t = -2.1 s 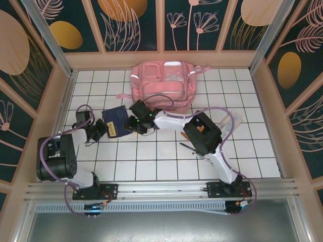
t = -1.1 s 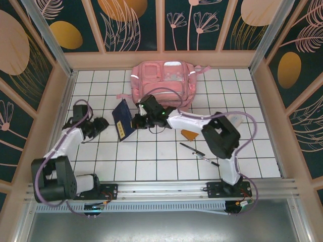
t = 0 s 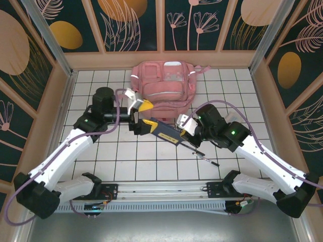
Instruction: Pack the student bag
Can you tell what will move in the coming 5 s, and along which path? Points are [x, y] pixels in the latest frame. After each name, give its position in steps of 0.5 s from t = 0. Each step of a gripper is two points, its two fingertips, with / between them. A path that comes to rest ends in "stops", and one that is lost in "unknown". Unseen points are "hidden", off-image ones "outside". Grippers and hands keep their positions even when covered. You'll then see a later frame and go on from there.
dark blue book: [166, 132] [170, 124] [174, 116] [176, 105] [175, 95] [181, 95] [197, 90] [217, 96] [209, 101] [195, 110] [180, 111]
pink backpack: [164, 90] [164, 90] [164, 90] [164, 90] [164, 90] [164, 90] [164, 90] [164, 90] [164, 91] [164, 91] [169, 100]
robot's left gripper: [153, 107]/[156, 123] [166, 126]/[166, 138] [165, 131]/[165, 132] [163, 94]/[164, 94] [165, 95]/[165, 95] [167, 99]/[168, 95] [160, 95]/[173, 98] [167, 96]/[176, 106] [173, 106]/[174, 108] [175, 91]/[175, 91] [177, 68]/[177, 68]
robot's right gripper: [182, 134]/[182, 133] [184, 140]/[184, 139] [184, 135]/[188, 125] [192, 106]/[209, 103] [176, 106]/[184, 112] [177, 103]/[177, 103] [202, 98]/[203, 98] [215, 103]/[216, 104] [209, 107]/[210, 107] [198, 116]/[199, 117] [180, 120]/[181, 121]

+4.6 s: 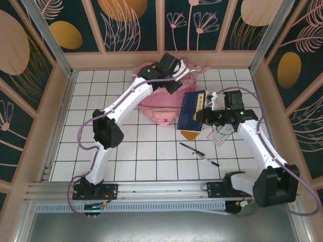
dark blue book: [192, 111] [177, 111] [173, 107] [173, 104] [173, 104] [173, 105] [172, 101] [173, 97] hidden hidden hidden
pink backpack: [164, 91] [171, 103] [173, 105] [174, 106] [175, 107] [175, 109] [175, 107] [175, 107] [176, 111] [177, 111] [174, 108]
orange wallet: [192, 131] [193, 131] [196, 130] [199, 130] hidden hidden [202, 130] [202, 130] hidden [207, 129] [207, 129]
robot's left gripper: [176, 83]/[176, 83] [180, 68]/[180, 68] [185, 73]/[185, 73] [181, 75]/[181, 75] [181, 73]/[181, 73] [181, 74]/[181, 74] [181, 74]/[181, 74] [182, 78]/[182, 78] [184, 80]/[188, 83] [154, 82]/[166, 85] [139, 108]/[149, 106]
robot's right gripper: [194, 118]/[195, 118] [178, 119]/[178, 120] [172, 107]/[173, 109] [176, 100]/[181, 103] [180, 112]/[186, 113] [171, 127]/[174, 126] [180, 116]/[183, 116] [179, 106]/[184, 106] [187, 118]/[193, 118] [186, 120]/[192, 118] [182, 116]/[187, 114]

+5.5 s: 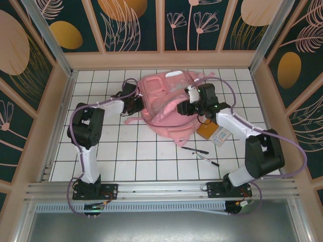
pink backpack: [171, 104] [147, 98] [145, 98] [144, 97] stops
robot's left gripper: [140, 107]/[140, 107] [124, 118]/[125, 117] [112, 117]/[120, 110] [114, 119]/[117, 117] [120, 119]/[120, 119] [125, 118]/[125, 118] [129, 119]/[129, 119] stops
robot's right gripper: [177, 108]/[182, 106] [174, 97]/[180, 97] [189, 103]/[197, 103] [147, 117]/[152, 116] [155, 114]/[158, 114] [154, 113]/[158, 111] [141, 123]/[146, 122] [139, 124]/[144, 121] [141, 126]/[144, 121] [141, 125]/[145, 120] [143, 124]/[147, 118]

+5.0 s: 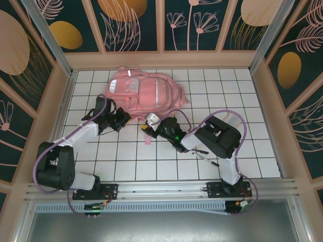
pink backpack: [144, 95] [144, 95] [144, 95] [143, 95] [142, 95] [142, 95] [142, 94] [139, 94] [137, 94] [137, 94] [136, 96]
robot's left gripper: [131, 119]/[131, 119] [131, 120]/[131, 120] [130, 119]/[130, 119] [130, 120]/[130, 120] [124, 120]/[124, 120] [118, 121]/[118, 121] [114, 112]/[115, 111] [116, 117]/[121, 114] [132, 123]/[136, 119] [135, 131]/[139, 125] [133, 132]/[137, 126]
robot's right gripper: [143, 124]/[147, 118] [140, 122]/[143, 119] [138, 123]/[141, 119] [138, 122]/[139, 121] [138, 123]/[138, 123] [155, 127]/[155, 127] [169, 126]/[169, 126] [152, 125]/[157, 124] [149, 122]/[154, 121] [148, 125]/[148, 125] [147, 129]/[147, 129]

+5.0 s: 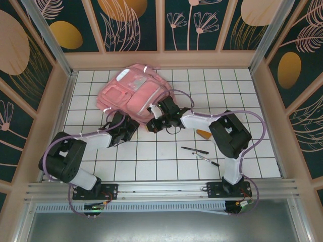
pink backpack: [136, 96] [139, 100] [141, 102] [141, 103] [142, 103] [142, 103] [142, 103] [143, 103] [145, 102] [147, 103] [144, 108]
robot's left gripper: [133, 132]/[137, 125] [125, 129]/[129, 123] [121, 130]/[125, 123] [130, 130]/[130, 130] [131, 131]/[131, 131] [131, 130]/[131, 130] [130, 130]/[130, 130] [130, 129]/[130, 129] [124, 121]/[124, 121] [109, 108]/[115, 103] [114, 132]/[119, 126]
robot's right gripper: [147, 129]/[147, 129] [142, 135]/[142, 135] [140, 141]/[140, 141] [138, 144]/[141, 143] [136, 141]/[143, 140] [138, 137]/[146, 137] [143, 136]/[144, 136] [145, 135]/[145, 135] [164, 133]/[164, 133] [149, 136]/[149, 136] [134, 141]/[134, 141]

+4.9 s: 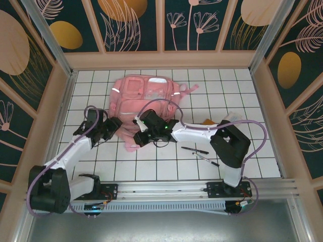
pink backpack: [144, 107] [143, 109] [139, 110] [137, 108] [136, 108] [136, 108] [134, 108] [136, 106] [142, 102] [144, 106] [144, 106]
robot's left gripper: [115, 129]/[120, 123] [114, 135]/[117, 131] [104, 130]/[104, 130] [96, 114]/[104, 110] [103, 128]/[113, 122] [105, 138]/[112, 133] [100, 133]/[100, 133] [106, 133]/[108, 132] [122, 113]/[129, 114] [138, 114]/[148, 117] [145, 118]/[155, 121]
robot's right gripper: [135, 140]/[135, 140] [132, 142]/[132, 142] [146, 141]/[146, 141] [150, 136]/[150, 136] [144, 137]/[144, 137] [143, 138]/[143, 138] [159, 133]/[159, 133] [165, 127]/[168, 126] [173, 108]/[184, 103] [185, 100]/[203, 99] [186, 101]/[197, 103]

